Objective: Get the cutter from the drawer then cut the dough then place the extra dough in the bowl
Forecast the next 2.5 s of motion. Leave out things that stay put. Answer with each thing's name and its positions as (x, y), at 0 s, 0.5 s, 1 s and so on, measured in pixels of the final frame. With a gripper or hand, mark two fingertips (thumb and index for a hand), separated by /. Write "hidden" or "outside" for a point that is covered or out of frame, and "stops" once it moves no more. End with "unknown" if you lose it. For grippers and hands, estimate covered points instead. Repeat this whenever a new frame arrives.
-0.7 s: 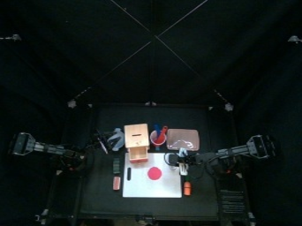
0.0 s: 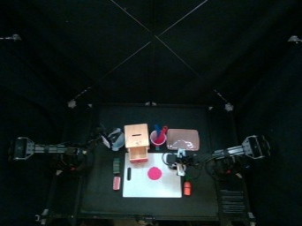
left gripper: (121, 134)/(119, 132) (126, 125)/(125, 123) (133, 122)/(131, 120) (137, 123)/(136, 121) (139, 124)/(138, 122) (141, 125)/(141, 123)
right gripper: (168, 165)/(168, 167) (158, 167)/(158, 168) (148, 170)/(148, 172) (142, 172)/(142, 175) (139, 168)/(139, 171) (136, 164)/(136, 168)
human hand: outside outside outside (101, 224)/(106, 217) (105, 224)/(110, 217) (109, 224)/(114, 216)

